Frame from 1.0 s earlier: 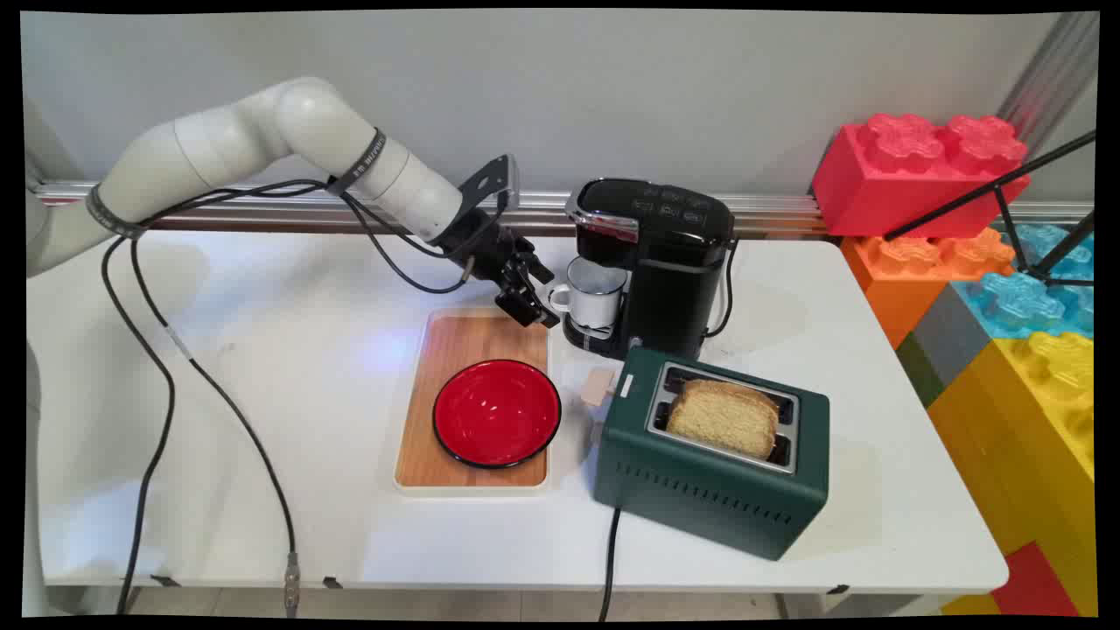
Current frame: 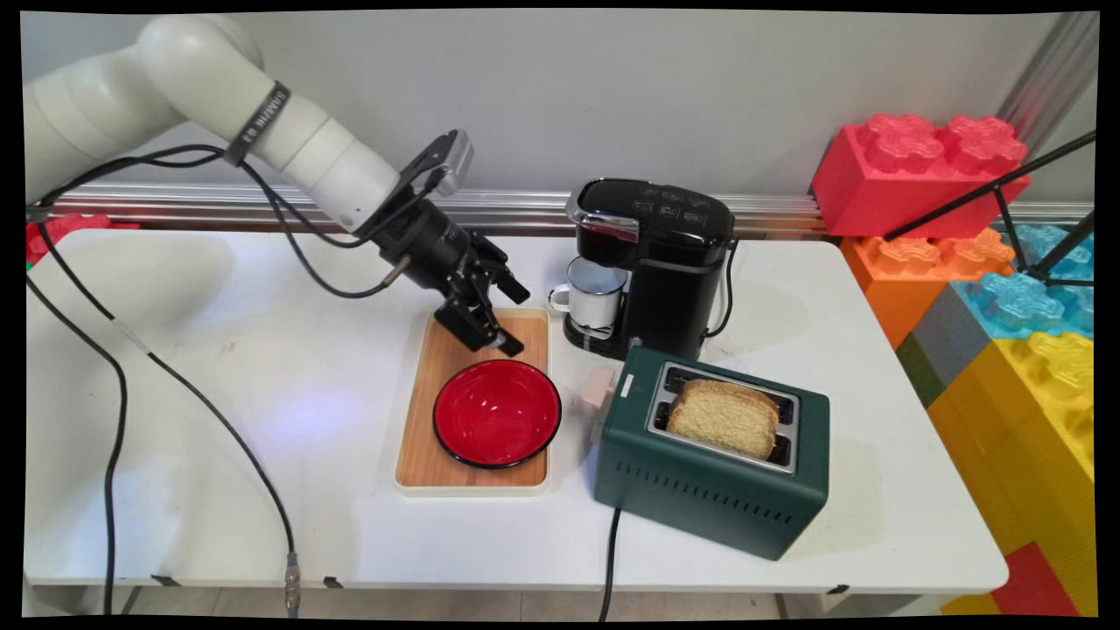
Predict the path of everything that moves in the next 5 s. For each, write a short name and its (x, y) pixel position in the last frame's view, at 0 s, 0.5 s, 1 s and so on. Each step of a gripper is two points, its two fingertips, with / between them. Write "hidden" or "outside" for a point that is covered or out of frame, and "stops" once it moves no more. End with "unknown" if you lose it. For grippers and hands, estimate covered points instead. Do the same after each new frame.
beige toaster lever: (597, 385) (597, 385) (597, 385) (597, 385) (597, 385) (597, 385) (597, 385) (597, 385) (597, 390) (595, 402) (594, 408)
black robot gripper: (518, 350)/(525, 297) (513, 371)/(538, 308) (518, 373)/(553, 306) (533, 365)/(554, 326) (548, 358)/(555, 346) (565, 361)/(570, 352) (581, 367)/(586, 359) (590, 379)/(595, 370) (597, 387)/(602, 378) (600, 397)/(605, 388) (600, 404)/(605, 395)

